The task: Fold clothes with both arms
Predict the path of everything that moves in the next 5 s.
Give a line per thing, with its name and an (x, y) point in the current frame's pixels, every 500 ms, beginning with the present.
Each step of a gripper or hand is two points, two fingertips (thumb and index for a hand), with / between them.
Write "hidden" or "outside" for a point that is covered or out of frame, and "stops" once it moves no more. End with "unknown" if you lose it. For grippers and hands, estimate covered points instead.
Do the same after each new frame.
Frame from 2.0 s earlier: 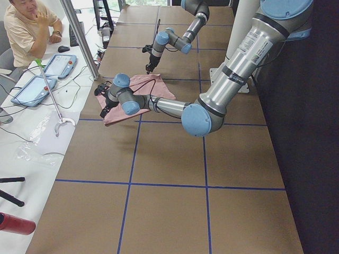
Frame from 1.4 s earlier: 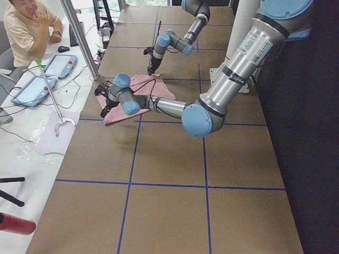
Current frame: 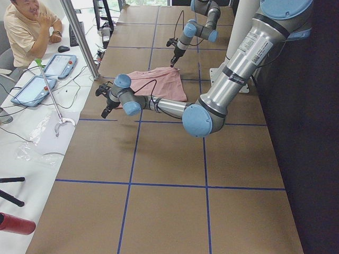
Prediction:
pink garment: (151, 87) (156, 85) (161, 83) (166, 81) stops
human hand on the left: (36, 20)/(39, 13) (36, 20)/(39, 13) (36, 20)/(39, 13) (36, 19)/(39, 13) (35, 19)/(38, 13) (35, 18)/(38, 13) (34, 18)/(37, 13) (24, 21)/(25, 16) (19, 54)/(23, 54) (16, 72)/(19, 75) (12, 73)/(15, 77)
human hand on the right: (50, 40)/(52, 43) (50, 40)/(52, 43) (50, 40)/(52, 43) (50, 40)/(52, 43) (50, 40)/(52, 43) (50, 40)/(52, 43) (49, 40)/(51, 43) (39, 39)/(42, 41) (38, 43)/(41, 45) outside outside
robot's left gripper: (104, 117)/(112, 108) (105, 117)/(113, 108) (106, 114)/(113, 105) (113, 109)/(121, 100) (135, 105)/(141, 94) (167, 100)/(169, 87) (182, 98)/(181, 86) (193, 93)/(191, 85) (197, 95)/(195, 88) stops
robot's right gripper: (166, 69)/(166, 69) (186, 63)/(186, 63) (188, 63)/(188, 63) (188, 62)/(190, 57) (187, 58)/(189, 55) (182, 55)/(184, 52) stops

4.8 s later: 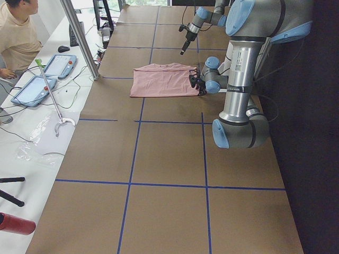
human hand on the left: (13, 73)/(16, 77) (10, 74)/(13, 78) (7, 75)/(9, 79) (5, 76)/(7, 79) (8, 74)/(11, 78) (19, 60)/(25, 63) (30, 46)/(38, 49) outside outside outside outside
human hand on the right: outside outside outside (16, 47)/(21, 46) (22, 46)/(27, 46) (28, 48)/(33, 48) (33, 49)/(38, 50) (36, 49)/(41, 49) stops
robot's left gripper: (199, 95)/(197, 89) (199, 95)/(197, 90) (198, 93)/(198, 93) (198, 92)/(198, 92) (198, 92)/(198, 91) (198, 91)/(198, 91) (198, 91)/(198, 91) (198, 91)/(198, 91) (198, 91)/(198, 91) (198, 90)/(198, 90) (200, 82)/(200, 82)
robot's right gripper: (181, 55)/(183, 52) (181, 55)/(183, 52) (181, 55)/(183, 52) (182, 60)/(185, 56) (185, 67)/(187, 62) (187, 68)/(188, 63) (189, 69)/(190, 65) (189, 70)/(190, 65) (189, 69)/(190, 67) (189, 68)/(189, 68) (190, 62)/(190, 62)

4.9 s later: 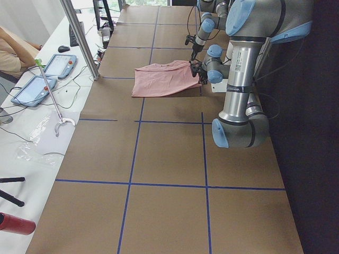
pink garment: (166, 79) (179, 75) (178, 76) (176, 77) (173, 78) stops
robot's left gripper: (199, 84)/(199, 84) (206, 66)/(206, 66) (195, 66)/(195, 66) (174, 74)/(174, 74) (163, 83)/(163, 83) (161, 87)/(161, 87) (160, 86)/(161, 79) stops
robot's right gripper: (190, 63)/(190, 63) (198, 47)/(198, 47) (192, 50)/(192, 50) (176, 55)/(176, 55) (165, 62)/(165, 62) (160, 66)/(160, 65) (160, 67)/(162, 61) (170, 71)/(170, 64) (171, 75)/(170, 66) (160, 73)/(160, 64) (143, 64)/(144, 55)

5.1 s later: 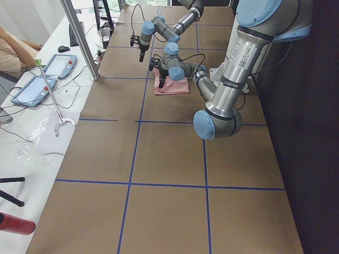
robot's left gripper: (160, 87)/(162, 77) (167, 91)/(168, 81) (169, 93)/(169, 84) (156, 98)/(157, 89) (139, 98)/(143, 90) (135, 97)/(139, 88) (134, 97)/(139, 88) (134, 97)/(139, 88) (135, 97)/(139, 88) (135, 97)/(139, 88) (144, 95)/(146, 86)
robot's right gripper: (142, 63)/(143, 54) (141, 59)/(142, 51) (142, 58)/(143, 50) (142, 58)/(144, 50) (146, 61)/(148, 53) (157, 68)/(158, 61) (161, 68)/(161, 65) (161, 68)/(162, 66) (160, 67)/(160, 67) (156, 66)/(156, 65) (151, 63)/(153, 58)

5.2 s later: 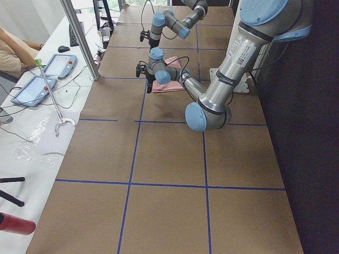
robot's left gripper: (150, 91)/(151, 82) (154, 85)/(152, 79) (156, 86)/(155, 80) (156, 84)/(156, 83) (154, 87)/(154, 87) (150, 89)/(150, 87) (150, 88)/(151, 79) (142, 92)/(148, 83) (129, 116)/(139, 107) (137, 155)/(143, 141) (144, 184)/(149, 165)
robot's right gripper: (149, 59)/(151, 52) (149, 56)/(150, 49) (149, 56)/(150, 49) (149, 56)/(151, 49) (149, 56)/(151, 49) (149, 56)/(151, 49) (149, 53)/(150, 45) (148, 28)/(147, 20) (158, 6)/(155, 0) (170, 5)/outside (173, 6)/(172, 1)

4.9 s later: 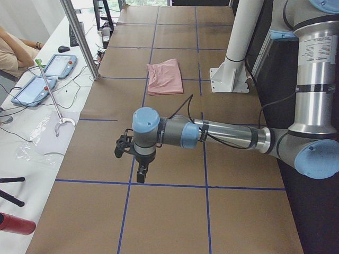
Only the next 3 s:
robot's left gripper: (143, 181)/(148, 162) (151, 191)/(154, 171) (151, 189)/(154, 169) (151, 186)/(154, 167) stops

